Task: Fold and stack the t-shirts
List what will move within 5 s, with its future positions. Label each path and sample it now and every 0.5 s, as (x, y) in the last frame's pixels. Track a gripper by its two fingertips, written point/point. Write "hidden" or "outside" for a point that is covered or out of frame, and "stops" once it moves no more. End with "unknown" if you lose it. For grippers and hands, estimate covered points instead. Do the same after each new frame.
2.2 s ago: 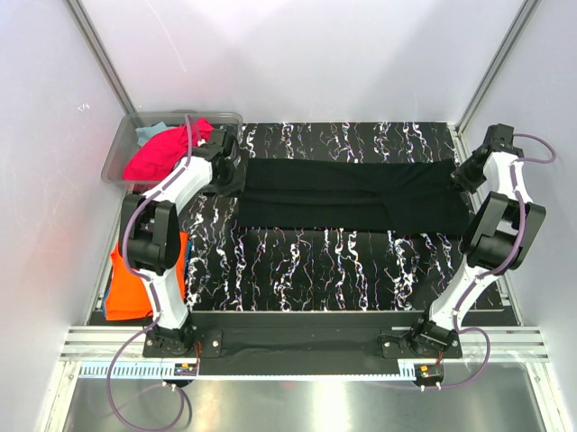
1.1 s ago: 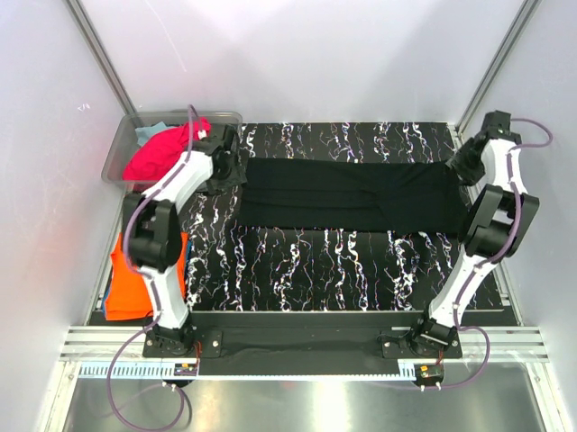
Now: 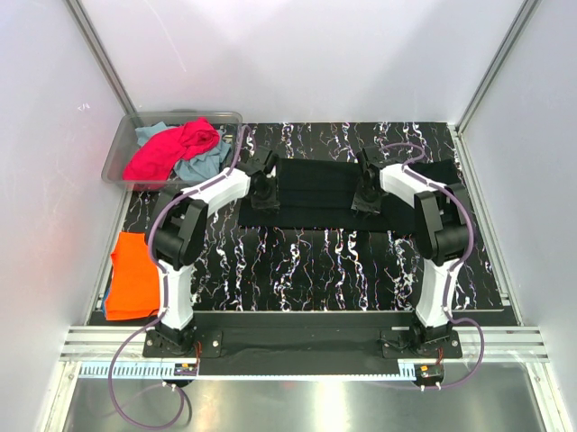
left gripper: (252, 210)/(279, 210) (251, 211)/(276, 211) (257, 198)/(283, 198) (265, 205)/(291, 205) (263, 213)/(288, 214) (262, 214)/(288, 215) (270, 213)/(295, 213) (318, 206)/(334, 202) (361, 197)/(374, 188) (380, 203)/(391, 195) (382, 204)/(391, 197)
right gripper: (352, 211)/(379, 214) (351, 193)/(377, 196) (369, 179)/(398, 186) (374, 203)/(399, 207) (371, 201)/(395, 206) (370, 189)/(394, 194) (379, 182)/(402, 188) (440, 186)/(461, 200) (439, 179)/(455, 194) (442, 183)/(453, 194) (442, 185)/(451, 194)

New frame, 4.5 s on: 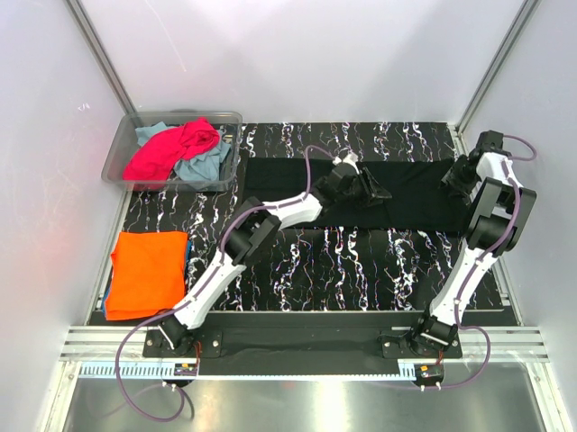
black t-shirt: (353, 195) (353, 195) (353, 195) (353, 195) (353, 195) (353, 195) (353, 195) (352, 211) (343, 234) (325, 230) (323, 227)
left gripper: (380, 203)/(391, 195) (382, 204)/(391, 197) (382, 205)/(391, 199) (380, 206)/(387, 202) (373, 208)/(386, 199) (295, 191)/(319, 189) (252, 211)/(280, 213) (258, 254)/(291, 255) (269, 291)/(303, 297) (265, 250)/(302, 257) (279, 259)/(317, 266)
right gripper: (442, 183)/(453, 194) (442, 185)/(451, 194) (442, 187)/(450, 193) (445, 187)/(451, 193) (445, 184)/(455, 195) (429, 167)/(452, 184) (363, 168)/(394, 191) (371, 178)/(404, 199) (385, 183)/(415, 199) (353, 165)/(385, 170) (331, 164)/(363, 163)

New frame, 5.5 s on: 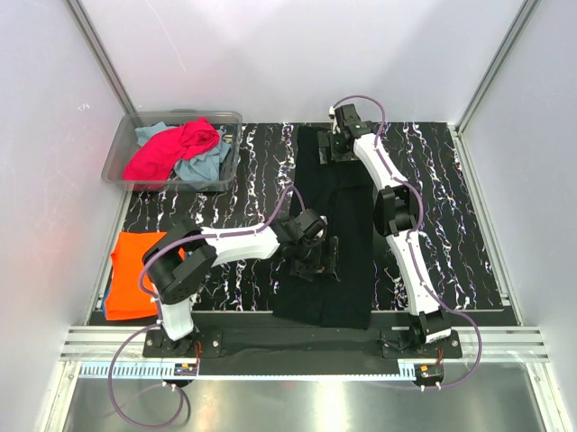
left gripper: (299, 276)/(338, 280) (284, 268)/(317, 267) (246, 304)/(274, 306) (253, 305)/(278, 306) (261, 306)/(285, 305) (269, 307)/(286, 306) (274, 300)/(288, 298) (273, 271)/(294, 268) (259, 260)/(283, 256) (244, 271)/(270, 267) (251, 296)/(275, 293)
right gripper: (322, 162)/(353, 160) (347, 145)/(378, 149) (363, 293)/(386, 302) (362, 306)/(389, 314) (362, 312)/(390, 320) (362, 311)/(382, 316) (358, 290)/(375, 294) (347, 217)/(373, 222) (329, 168)/(360, 172) (310, 160)/(341, 165) (319, 170)/(350, 178)

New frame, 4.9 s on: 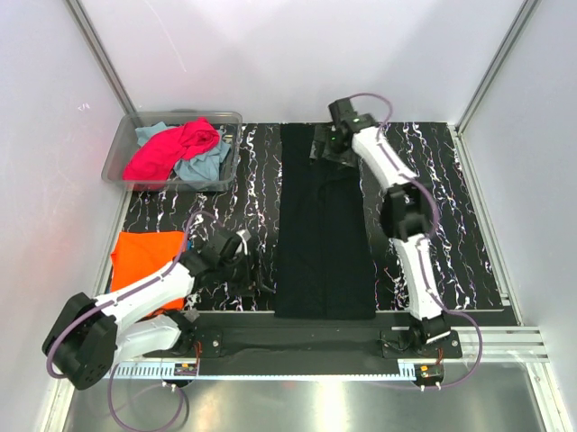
black t-shirt: (324, 224) (324, 224) (324, 224) (324, 224) (324, 224) (324, 224) (324, 224) (323, 222) (322, 206) (322, 188) (323, 180)
left gripper: (250, 295)/(274, 292) (259, 301)/(280, 302) (266, 301)/(284, 299) (271, 300)/(285, 298) (278, 298)/(288, 295) (285, 296)/(290, 293) (281, 293)/(286, 291) (278, 287)/(284, 285) (277, 259)/(282, 257) (278, 214)/(283, 212) (281, 196)/(285, 194)
right gripper: (312, 158)/(344, 166) (364, 251)/(386, 262) (363, 286)/(384, 289) (362, 280)/(380, 284) (363, 278)/(375, 282) (365, 278)/(371, 281) (364, 277)/(370, 280) (364, 273)/(369, 275) (361, 241)/(367, 244) (363, 203)/(368, 206) (360, 192)/(365, 194)

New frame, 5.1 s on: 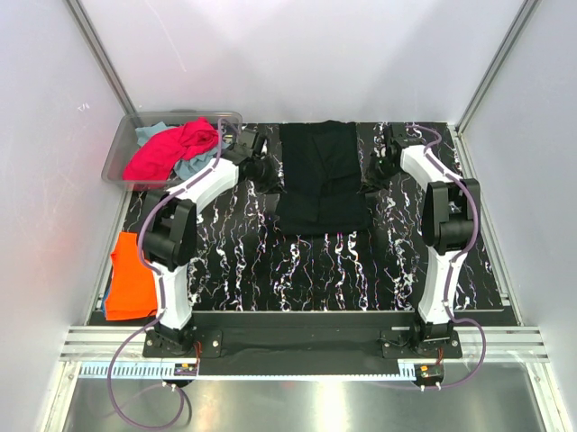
left gripper: (281, 193)/(286, 192) (282, 195)/(289, 192) (266, 205)/(285, 200) (267, 217)/(285, 212) (271, 218)/(286, 212) (278, 217)/(283, 214) (284, 195)/(288, 193) (286, 179)/(290, 177) (284, 177)/(290, 175) (263, 178)/(283, 174) (275, 219)/(297, 218)
right gripper: (359, 191)/(364, 193) (362, 190)/(369, 193) (363, 193)/(381, 201) (360, 210)/(378, 217) (360, 212)/(375, 217) (361, 214)/(367, 217) (361, 188)/(366, 189) (356, 174)/(362, 176) (360, 163)/(366, 166) (381, 147)/(399, 161) (366, 203)/(387, 212)

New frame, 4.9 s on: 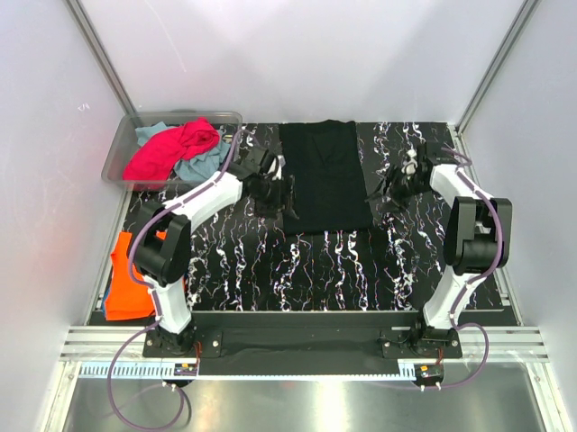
black t-shirt: (324, 178) (324, 178) (324, 178) (327, 200) (328, 212) stops
left gripper: (274, 217)/(298, 217) (277, 225)/(295, 222) (280, 230)/(289, 227) (272, 253)/(283, 251) (270, 231)/(285, 227) (277, 208)/(287, 204) (282, 208)/(287, 205) (279, 199)/(289, 196) (282, 191)/(293, 188) (281, 190)/(294, 186) (270, 226)/(286, 219)
right gripper: (366, 200)/(389, 209) (367, 211)/(382, 220) (367, 221)/(375, 225) (367, 247)/(378, 253) (366, 221)/(383, 228) (366, 199)/(377, 204) (367, 200)/(374, 203) (367, 193)/(376, 196) (362, 188)/(374, 191) (365, 180)/(381, 183) (374, 201)/(394, 212)

